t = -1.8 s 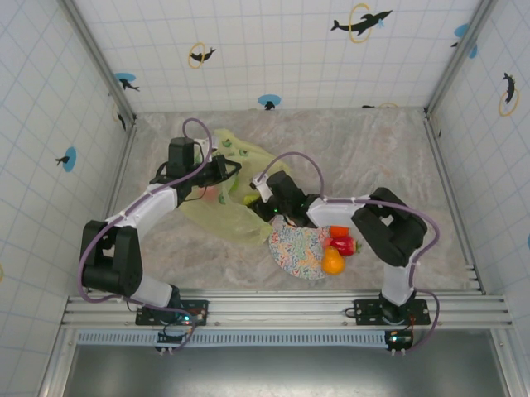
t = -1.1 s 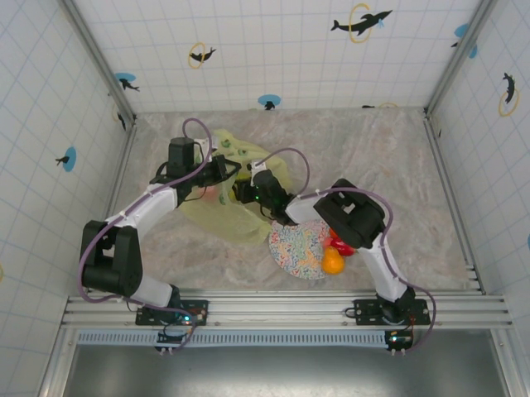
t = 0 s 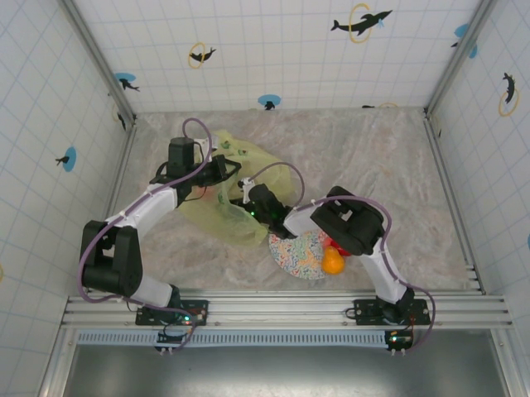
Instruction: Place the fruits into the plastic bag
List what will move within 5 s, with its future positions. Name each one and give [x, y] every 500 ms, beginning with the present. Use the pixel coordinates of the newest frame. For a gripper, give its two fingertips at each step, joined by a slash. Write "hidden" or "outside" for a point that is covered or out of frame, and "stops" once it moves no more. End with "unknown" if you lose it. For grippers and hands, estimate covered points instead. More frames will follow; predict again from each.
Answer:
yellow-orange pear: [332, 261] [332, 261] [332, 261] [332, 261] [332, 261] [332, 261] [332, 261] [332, 261] [332, 261] hidden [302, 243]
robot's right gripper: [217, 205]/[232, 202] [227, 204]/[242, 200] [223, 209]/[231, 207] [226, 206]/[234, 204] [255, 202]/[267, 198] [297, 217]/[318, 209] [316, 244]/[342, 234] [324, 260]/[350, 253] [320, 266]/[345, 261] [320, 267]/[341, 262] [307, 262]/[324, 257]

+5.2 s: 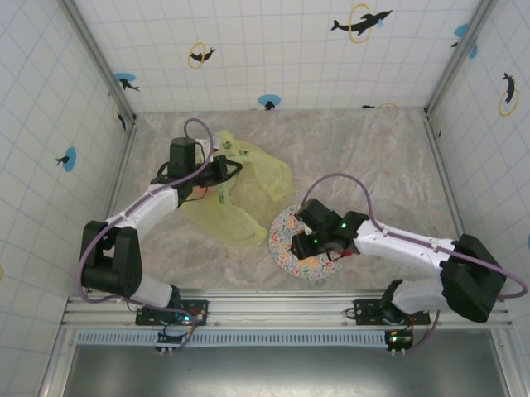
yellow-orange pear: [302, 243] [276, 222] [250, 202] [249, 182] [246, 171] [242, 169] stops
robot's right gripper: [293, 250]/[310, 245] [266, 215]/[279, 208] [238, 208]/[249, 198] [241, 187]/[254, 180] [240, 177]/[255, 174] [234, 174]/[255, 173] [243, 191]/[262, 185] [262, 208]/[275, 198] [274, 186]/[296, 171] [270, 182]/[282, 173] [282, 171]/[282, 171]

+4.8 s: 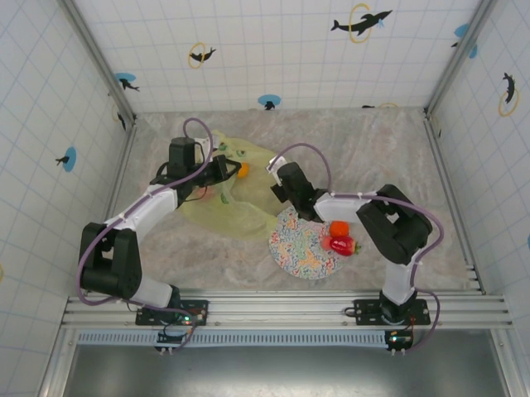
yellow-orange pear: [239, 170] [243, 172] [247, 173] stops
deep orange tangerine: [339, 229] [339, 229] [339, 229] [339, 229] [339, 229] [339, 229] hidden hidden [325, 227] [311, 217] [285, 218]
robot's left gripper: [240, 166]/[240, 166] [240, 166]/[240, 166] [242, 156]/[242, 156] [248, 147]/[248, 147] [243, 160]/[243, 160] stops
robot's right gripper: [280, 174]/[281, 173] [276, 166]/[276, 166] [284, 157]/[284, 157] [293, 149]/[293, 149] [284, 185]/[303, 175] [309, 205]/[335, 198] [325, 226]/[352, 224] [326, 227]/[347, 225] [316, 224]/[331, 221] [301, 212]/[315, 209] [277, 224]/[288, 216]

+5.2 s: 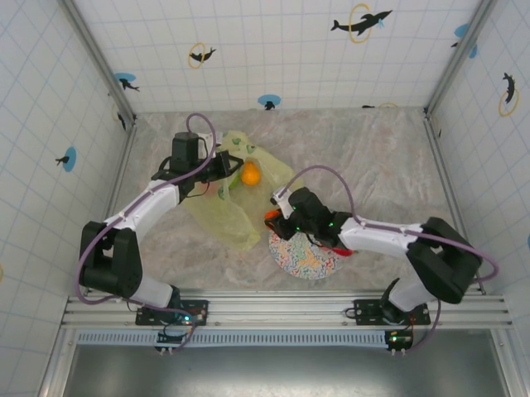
deep orange tangerine: [273, 219] hidden hidden hidden hidden [249, 194] [237, 189] stops
robot's right gripper: [266, 222]/[277, 213] [243, 203]/[254, 194] [233, 187]/[246, 179] [234, 190]/[253, 180] [240, 195]/[260, 181] [254, 207]/[264, 199] [235, 193]/[245, 186] [253, 205]/[266, 194] [296, 229]/[315, 215] [310, 241]/[334, 225] [315, 246]/[331, 230]

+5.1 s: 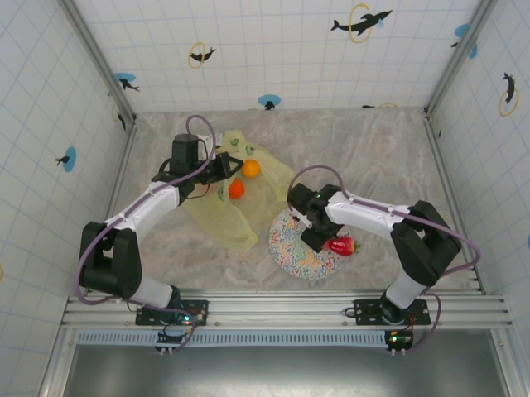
small pink cherry: [325, 243] [325, 243] [325, 243] hidden hidden hidden [258, 197] [251, 182] [249, 177] [250, 184] [250, 184]
large red strawberry: [344, 246] [344, 246] [344, 246] [337, 244] stops
robot's right gripper: [316, 246]/[330, 230] [318, 248]/[330, 233] [320, 248]/[330, 234] [316, 243]/[324, 233] [296, 233]/[304, 224] [272, 217]/[280, 208] [251, 202]/[259, 192] [248, 180]/[260, 170] [249, 187]/[263, 176] [251, 208]/[263, 194] [262, 216]/[274, 200]

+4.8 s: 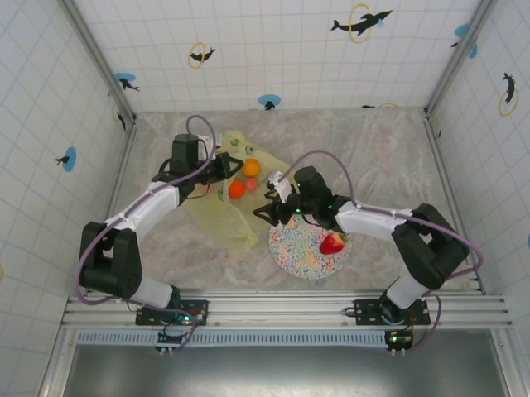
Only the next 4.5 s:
large red strawberry: [333, 243] [333, 243] [333, 243] [333, 243] [327, 242] [319, 241] [307, 235] [286, 223] [263, 210] [245, 199]
robot's right gripper: [254, 212]/[265, 197] [284, 212]/[304, 201] [317, 227]/[343, 223] [323, 242]/[350, 242] [319, 241]/[337, 242] [305, 240]/[325, 238] [296, 235]/[312, 231] [258, 217]/[271, 208] [238, 208]/[251, 199] [230, 202]/[249, 191]

